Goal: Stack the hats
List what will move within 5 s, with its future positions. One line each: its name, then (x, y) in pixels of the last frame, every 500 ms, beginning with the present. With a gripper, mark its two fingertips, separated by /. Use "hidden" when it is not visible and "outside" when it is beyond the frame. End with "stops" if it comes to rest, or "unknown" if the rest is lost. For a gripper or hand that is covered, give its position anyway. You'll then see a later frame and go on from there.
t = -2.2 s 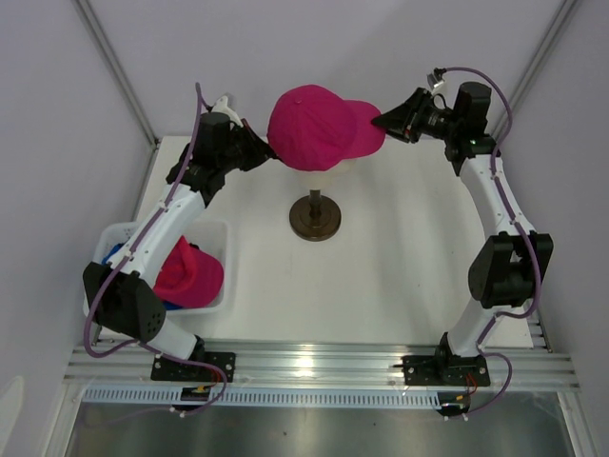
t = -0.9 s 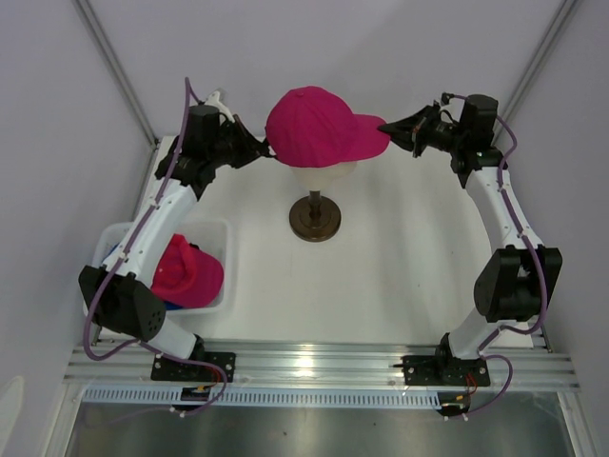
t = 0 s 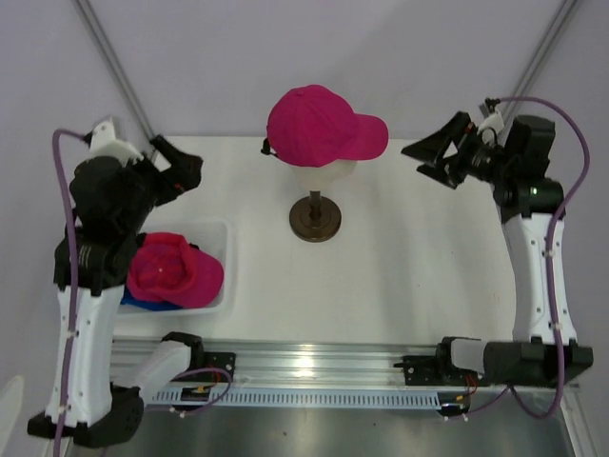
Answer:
pink baseball cap: (176, 271) (176, 271) (178, 271) (179, 269) (177, 262) (178, 254) (170, 260) (180, 262) (193, 260) (201, 245) (221, 203)
robot's left gripper: (165, 174)/(199, 158) (136, 287)/(156, 256) (129, 301)/(140, 269) (135, 289)/(140, 276) (127, 249)/(127, 249) (151, 241)/(151, 241) (151, 242)/(151, 242) (163, 244)/(163, 244) (175, 244)/(175, 244) (177, 241)/(177, 241) (158, 249)/(171, 214)
robot's right gripper: (403, 149)/(418, 166) (374, 209)/(390, 209) (353, 209)/(370, 207) (338, 202)/(356, 195) (279, 258)/(295, 227) (227, 282)/(239, 242) (202, 333)/(212, 294) (193, 340)/(204, 306) (186, 300)/(201, 274) (204, 269)/(204, 269) (244, 209)/(244, 209)

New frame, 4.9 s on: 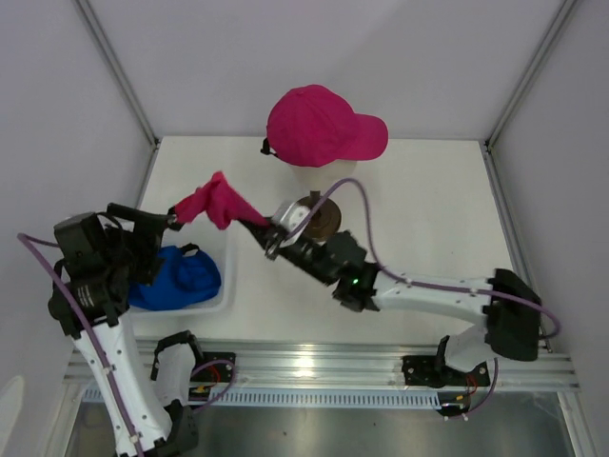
pink baseball cap: (218, 202) (247, 208) (328, 248) (317, 244) (307, 268) (310, 260) (312, 243) (313, 236) (314, 233) (308, 221) (294, 156)
robot's left gripper: (163, 255)/(172, 218) (136, 203)/(171, 192) (159, 216)/(191, 208) (172, 223)/(202, 218) (183, 229)/(209, 222) (235, 249)/(251, 243) (250, 245)/(264, 237) (270, 238)/(280, 235) (286, 239)/(293, 236) (283, 228)/(283, 228) (224, 148)/(224, 148)
robot's right gripper: (237, 219)/(237, 219) (269, 213)/(269, 213) (338, 242)/(338, 242) (340, 245)/(340, 245) (329, 261)/(329, 261) (327, 236)/(327, 236) (326, 231)/(326, 231) (326, 232)/(326, 232) (325, 227)/(325, 227) (329, 222)/(329, 222) (333, 155)/(333, 155)

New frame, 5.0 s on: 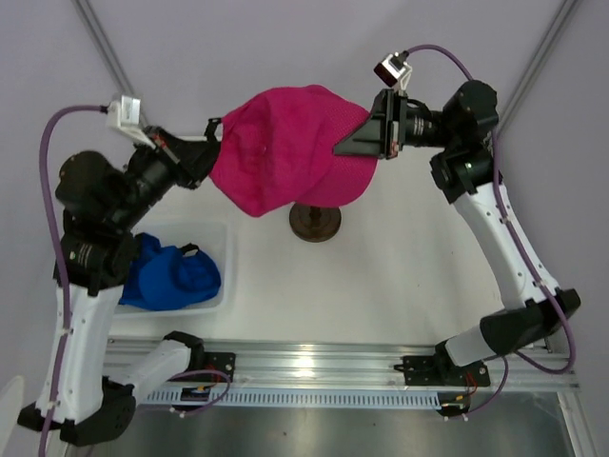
pink baseball cap: (293, 149) (318, 116) (326, 114) (324, 116) (320, 121) (319, 123) (318, 121) (319, 121) (323, 127) (322, 131) (322, 132)
robot's left gripper: (226, 142)/(226, 142) (254, 106)/(254, 106) (259, 109)/(259, 109) (259, 109)/(259, 109) (258, 119)/(258, 119) (261, 136)/(261, 136) (256, 132)/(256, 132) (256, 133)/(256, 133) (259, 153)/(259, 153) (261, 158)/(261, 158) (262, 159)/(262, 159)
robot's right gripper: (333, 148)/(333, 148) (360, 96)/(360, 96) (365, 103)/(365, 103) (360, 109)/(360, 109) (371, 107)/(370, 123) (379, 128)/(379, 142) (375, 137)/(375, 137) (389, 126)/(389, 126) (388, 136)/(388, 136) (386, 144)/(386, 144) (387, 148)/(387, 148)

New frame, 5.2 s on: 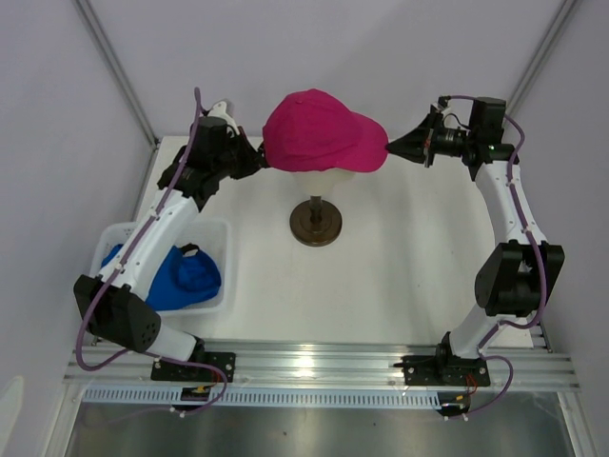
robot's left gripper: (263, 160)/(263, 160) (257, 165)/(257, 165) (242, 155)/(258, 151) (201, 126)/(233, 112) (143, 224)/(171, 199) (153, 287)/(172, 257) (151, 287)/(170, 262) (144, 249)/(171, 231) (163, 242)/(184, 240) (162, 257)/(176, 257) (155, 238)/(171, 242)
robot's right gripper: (387, 149)/(387, 149) (392, 152)/(392, 152) (393, 143)/(394, 150) (401, 125)/(402, 140) (366, 196)/(377, 203) (346, 227)/(361, 228) (340, 217)/(355, 221) (341, 213)/(356, 218) (349, 205)/(365, 209) stops

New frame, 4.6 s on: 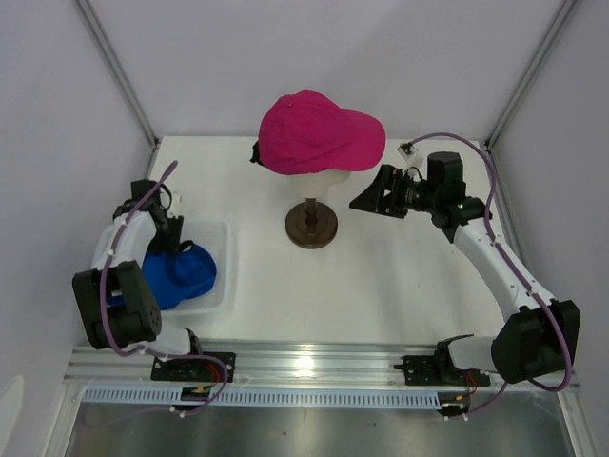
blue baseball cap: (175, 274) (177, 276) (178, 276) (180, 277) (181, 274) (175, 247) (186, 241) (205, 246) stops
robot's left gripper: (159, 253)/(174, 255) (158, 244)/(173, 248) (166, 250)/(173, 251) (167, 254)/(175, 255) (174, 258)/(174, 258) (152, 221)/(152, 221) (150, 217)/(150, 217) (161, 242)/(161, 242) (157, 251)/(157, 251) stops
robot's right gripper: (350, 204)/(368, 208) (351, 203)/(368, 207) (349, 198)/(367, 203) (353, 198)/(375, 202) (356, 192)/(378, 196) (365, 193)/(387, 195) (373, 224)/(392, 216) (325, 279)/(338, 238) (250, 316)/(243, 287) (228, 297)/(217, 277) (213, 267)/(213, 267)

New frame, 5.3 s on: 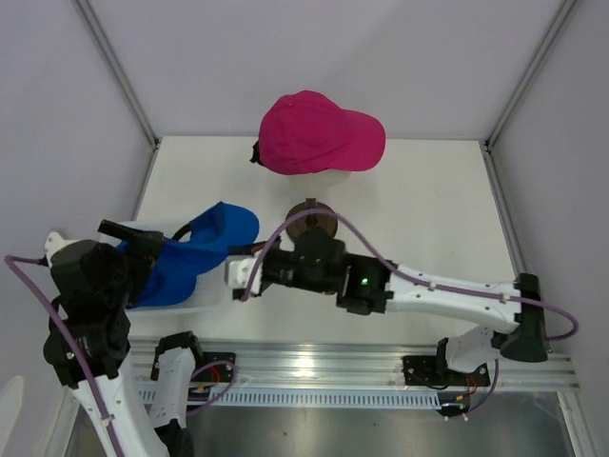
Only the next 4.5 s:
blue baseball cap: (207, 240) (272, 195) (296, 227) (294, 199) (299, 200) (312, 243) (284, 225) (272, 218) (267, 205) (276, 179)
robot's left gripper: (140, 268)/(157, 232) (96, 227)/(138, 210) (159, 235)/(191, 225) (185, 246)/(209, 233) (184, 243)/(209, 231) (206, 257)/(225, 246) (228, 245)/(236, 240) (232, 240)/(237, 235) (246, 236)/(248, 234) (234, 198)/(234, 198)
robot's right gripper: (227, 247)/(227, 247) (323, 198)/(323, 198) (363, 240)/(363, 240) (374, 235)/(374, 235) (347, 228)/(347, 228) (350, 223)/(350, 223) (336, 206)/(336, 206) (330, 197)/(330, 197) (319, 192)/(319, 192) (344, 169)/(344, 169)

